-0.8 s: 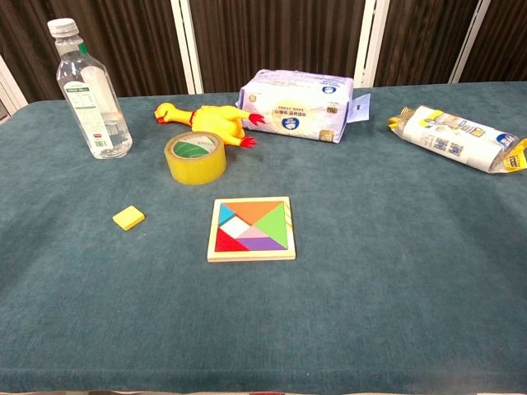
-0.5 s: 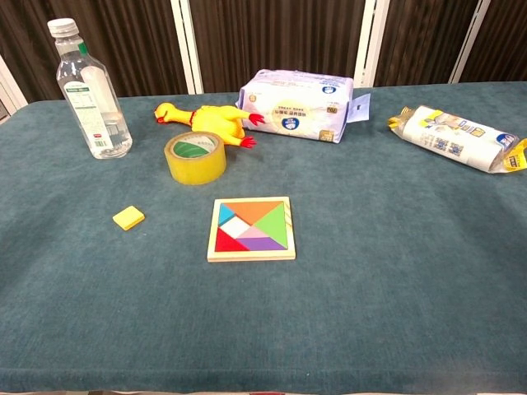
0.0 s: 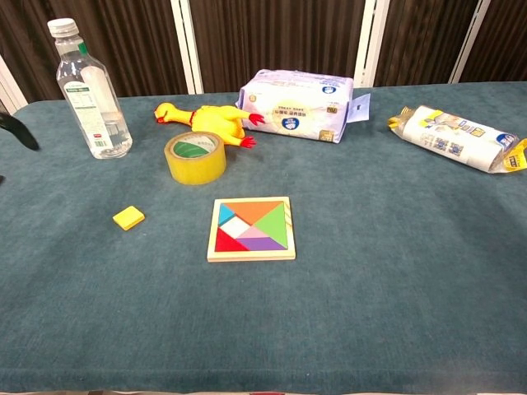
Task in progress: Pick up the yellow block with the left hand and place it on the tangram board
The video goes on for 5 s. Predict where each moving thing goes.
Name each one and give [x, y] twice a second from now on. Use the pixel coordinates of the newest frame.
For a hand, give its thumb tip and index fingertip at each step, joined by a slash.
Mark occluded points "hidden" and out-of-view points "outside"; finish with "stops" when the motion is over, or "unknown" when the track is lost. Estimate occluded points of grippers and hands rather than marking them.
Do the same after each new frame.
yellow square block: [128, 218] [128, 218] [128, 218] [128, 218] [128, 218] [128, 219] [126, 219] [142, 211] [192, 208] [220, 212] [229, 217]
left robot hand: [2, 178]/[37, 149] [76, 182]/[111, 153] [95, 202]/[130, 174] [111, 220]/[146, 192] [114, 226]/[147, 203] [115, 229]/[140, 210] [118, 226]/[137, 212] [133, 219]/[153, 203] [183, 216]/[202, 199] [212, 219]/[232, 204] [221, 224]/[240, 210]

